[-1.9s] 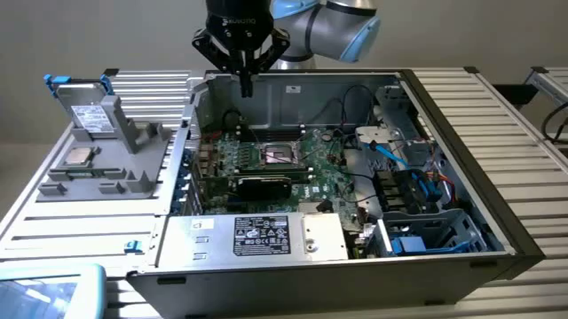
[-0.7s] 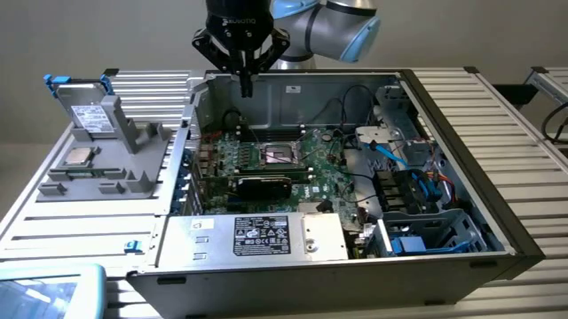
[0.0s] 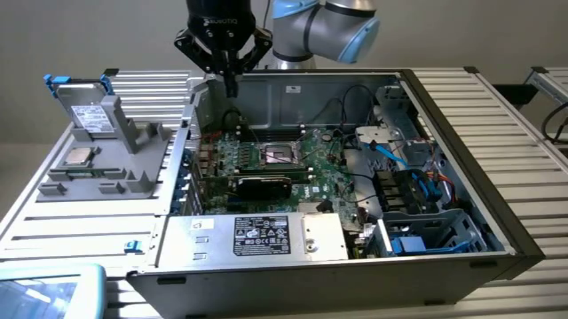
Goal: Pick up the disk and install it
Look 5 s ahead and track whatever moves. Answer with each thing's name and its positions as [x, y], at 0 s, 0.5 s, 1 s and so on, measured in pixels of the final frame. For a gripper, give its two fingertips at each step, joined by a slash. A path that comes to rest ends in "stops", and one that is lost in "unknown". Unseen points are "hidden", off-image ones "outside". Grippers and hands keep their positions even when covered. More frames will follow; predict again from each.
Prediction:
gripper: [233, 96]/[233, 96] [218, 97]/[218, 97] [204, 98]/[203, 98] [189, 98]/[189, 98] [174, 99]/[174, 99] [159, 100]/[159, 100] [144, 101]/[144, 101] [129, 102]/[129, 102] [124, 98]/[123, 98] [119, 95]/[119, 95] [107, 94]/[107, 94]

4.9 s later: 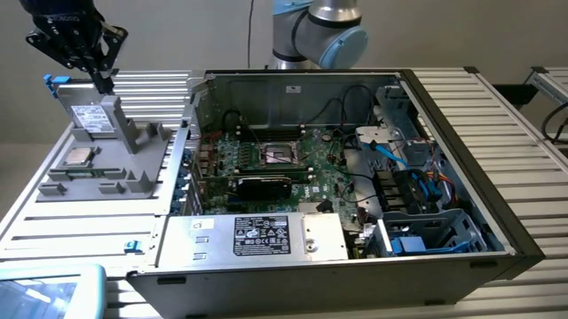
gripper: [110, 94]/[109, 94] [97, 92]/[97, 92] [89, 89]/[89, 89] [84, 84]/[83, 84] [80, 80]/[80, 80] [76, 76]/[75, 76] [71, 73]/[70, 73] [66, 71]/[66, 71] [66, 66]/[65, 66] [62, 63]/[61, 63] [60, 62]/[59, 62]

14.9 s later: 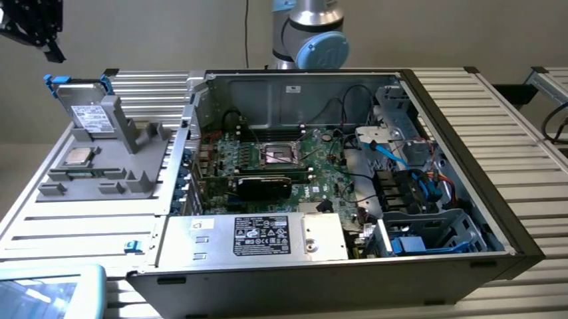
gripper: [61, 66]/[61, 67] [60, 67]/[60, 67] [60, 67]/[60, 67] [60, 67]/[59, 68] [60, 67]/[59, 68] [60, 67]/[59, 68] [63, 64]/[56, 72] [66, 62]/[57, 73] [66, 64]/[57, 74] [65, 67]/[55, 77] [67, 70]/[57, 81]

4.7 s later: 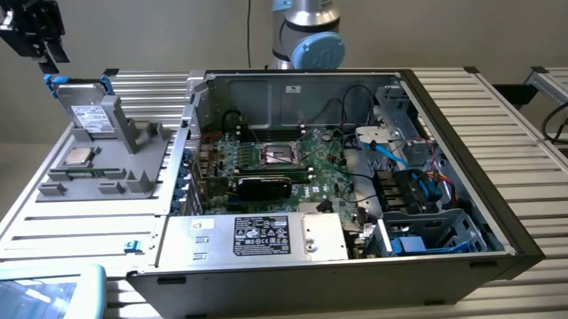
gripper: [65, 68]/[56, 78] [68, 72]/[58, 82] [68, 76]/[59, 87] [70, 80]/[61, 91] [73, 82]/[62, 95] [75, 86]/[65, 99] [78, 90]/[68, 103] [79, 91]/[69, 105] stops

